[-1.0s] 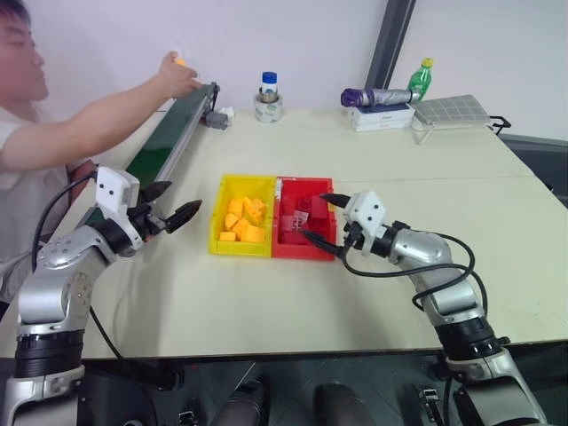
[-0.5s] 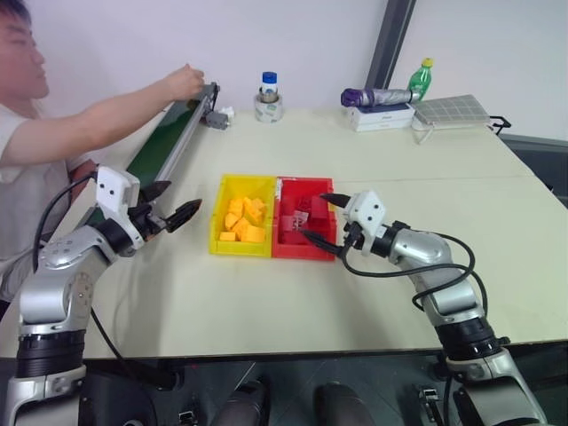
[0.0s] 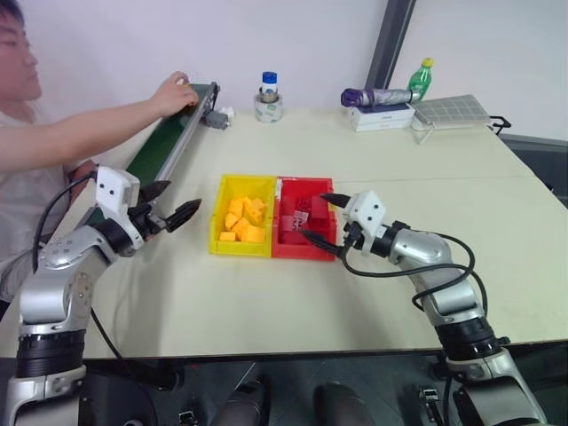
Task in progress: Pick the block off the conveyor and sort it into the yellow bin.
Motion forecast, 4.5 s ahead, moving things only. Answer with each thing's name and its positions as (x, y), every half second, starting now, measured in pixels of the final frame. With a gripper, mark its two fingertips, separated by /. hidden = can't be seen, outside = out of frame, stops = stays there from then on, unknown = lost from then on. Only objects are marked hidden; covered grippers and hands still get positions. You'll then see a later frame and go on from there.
yellow block: (186, 95) (179, 105) (172, 114) (166, 125) (159, 136) (151, 149) (146, 159) (156, 163) (166, 166) (203, 172)
left gripper: (171, 182)/(201, 200) (162, 187)/(195, 204) (152, 195)/(186, 210) (93, 211)/(136, 218) (44, 220)/(94, 221) (49, 212)/(97, 212) (66, 194)/(112, 194) (102, 180)/(140, 181) (139, 166)/(168, 168) (194, 160)/(217, 165)

